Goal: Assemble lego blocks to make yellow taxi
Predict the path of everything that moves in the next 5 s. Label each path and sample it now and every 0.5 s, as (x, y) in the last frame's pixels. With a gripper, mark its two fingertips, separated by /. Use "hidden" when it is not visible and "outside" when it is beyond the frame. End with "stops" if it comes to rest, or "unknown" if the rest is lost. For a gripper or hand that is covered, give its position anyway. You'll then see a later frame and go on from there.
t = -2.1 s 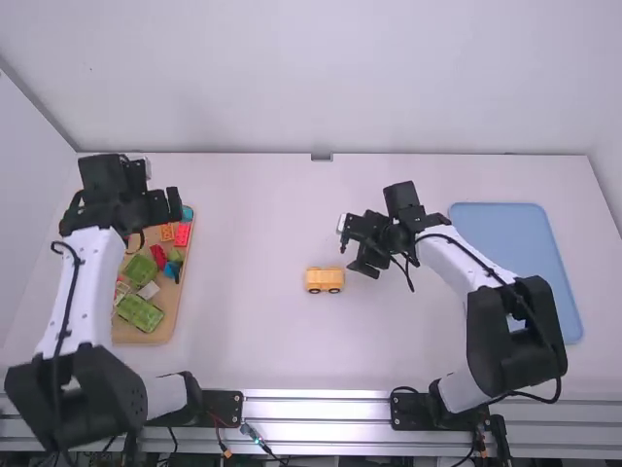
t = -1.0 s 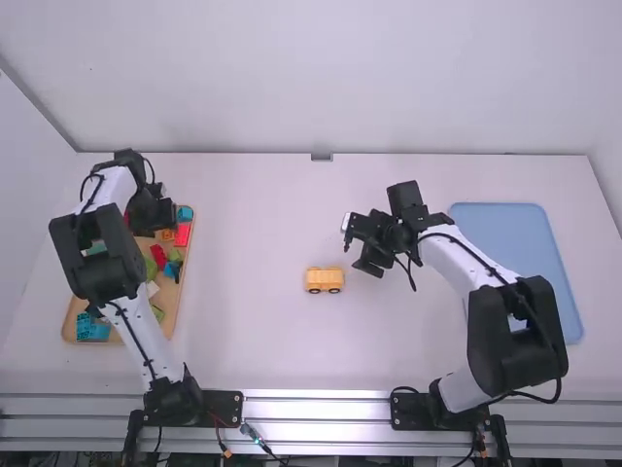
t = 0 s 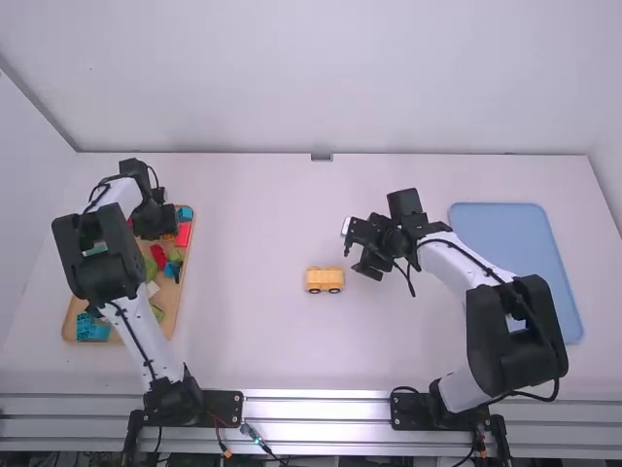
yellow lego brick: (167, 232) (167, 232) (167, 232) hidden hidden (255, 188) (289, 209) (306, 223) (308, 226) (308, 228) (318, 236)
robot's left gripper: (160, 236)/(176, 233) (159, 237)/(176, 234) (163, 237)/(175, 235) (164, 238)/(174, 236) (158, 196)/(169, 195) (248, 193)/(257, 198) (297, 209)/(301, 219) (311, 225)/(314, 237) (312, 225)/(315, 236) (313, 227)/(315, 238) (308, 212)/(318, 249)
robot's right gripper: (353, 266)/(362, 230) (353, 266)/(362, 230) (353, 266)/(362, 230) (352, 261)/(362, 225) (339, 237)/(358, 204) (330, 222)/(348, 189) (327, 225)/(329, 189) (317, 241)/(310, 207) (312, 240)/(306, 216) (309, 232)/(306, 220) (307, 226)/(306, 216)

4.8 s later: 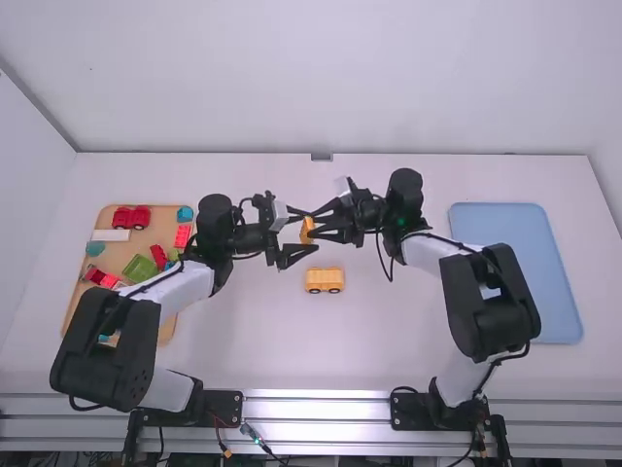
yellow lego brick: (307, 231) (334, 244) (361, 257) (385, 270) (381, 273) (372, 278) stops
robot's left gripper: (310, 218)/(317, 244) (296, 211)/(311, 243) (279, 206)/(302, 233) (271, 191)/(297, 220) (268, 191)/(294, 218) (265, 190)/(291, 217) (265, 190)/(291, 217) (265, 190)/(291, 217) (274, 200)/(295, 232) (299, 219)/(307, 253) (320, 241)/(321, 276)
robot's right gripper: (308, 231)/(306, 222) (328, 208)/(330, 201) (354, 231)/(360, 224) (373, 270)/(374, 261) (370, 273)/(371, 264) (364, 281)/(364, 272) (364, 291)/(365, 262) (355, 273)/(358, 235) (372, 261)/(380, 226) (368, 276)/(378, 240) (366, 288)/(373, 253)

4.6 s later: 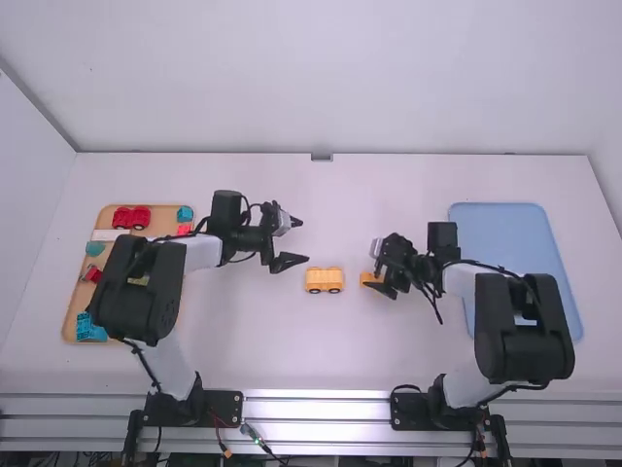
yellow lego brick: (373, 280) (373, 280) (373, 280) (372, 279) (371, 279) (366, 275) (358, 265) (346, 260) (340, 260) (332, 268) (331, 269)
robot's left gripper: (303, 223)/(308, 258) (322, 244)/(322, 280) (320, 248)/(320, 285) (319, 244)/(321, 281) (320, 255)/(322, 291) (323, 262)/(325, 295) (324, 267)/(325, 288) stops
robot's right gripper: (365, 282)/(374, 245) (364, 291)/(371, 256) (369, 288)/(370, 260) (371, 282)/(371, 268) (370, 285)/(371, 275) (364, 279)/(363, 269) (356, 271)/(355, 260) (345, 266)/(344, 255) (338, 266)/(339, 255) (328, 274)/(328, 263) (325, 276)/(325, 265)

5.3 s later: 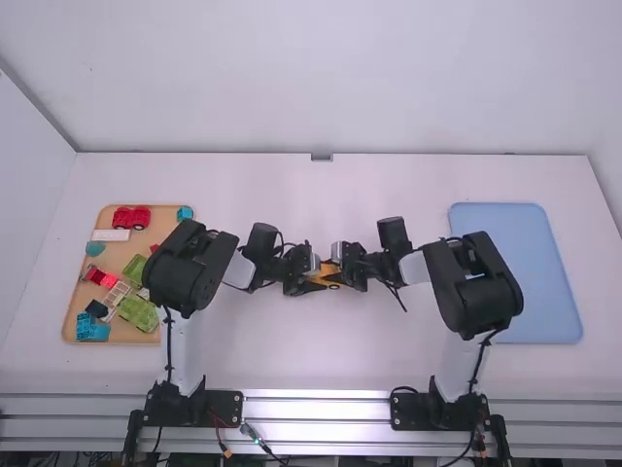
robot's left gripper: (324, 265)/(325, 286) (324, 265)/(325, 285) (324, 266)/(325, 287) (323, 267)/(324, 288) (322, 266)/(323, 286) (322, 266)/(323, 286) (323, 266)/(324, 287) (323, 266)/(325, 287) (323, 259)/(325, 294) (317, 258)/(321, 292) (290, 228)/(300, 268)
robot's right gripper: (322, 276)/(322, 265) (326, 273)/(327, 262) (324, 277)/(324, 266) (322, 278)/(322, 267) (320, 277)/(320, 267) (321, 276)/(321, 265) (323, 279)/(324, 263) (324, 280)/(326, 261) (322, 277)/(323, 252) (336, 281)/(342, 245) (314, 289)/(317, 258)

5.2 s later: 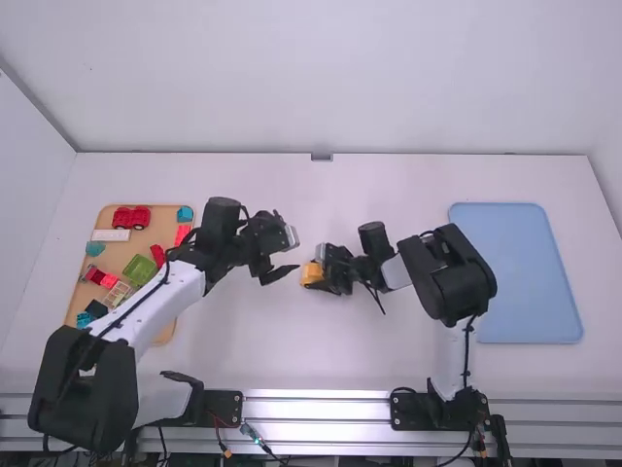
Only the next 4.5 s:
yellow lego brick: (315, 270) (356, 249) (474, 226) (486, 251) hidden hidden (494, 262) stops
yellow wheeled car base: (319, 276) (357, 255) (476, 232) (483, 255) hidden hidden (488, 265) stops
robot's left gripper: (285, 226)/(297, 265) (285, 218)/(298, 258) (276, 208)/(292, 246) (265, 197)/(289, 232) (234, 200)/(270, 226) (197, 206)/(237, 222) (182, 240)/(208, 243) (198, 271)/(208, 271) (200, 267)/(200, 267) unknown
robot's right gripper: (310, 282)/(312, 264) (346, 258)/(354, 241) (469, 233)/(490, 227) (468, 247)/(504, 245) (440, 219)/(483, 213) (415, 211)/(455, 202) (433, 236)/(461, 236) (435, 272)/(445, 273) (442, 271)/(442, 271) unknown

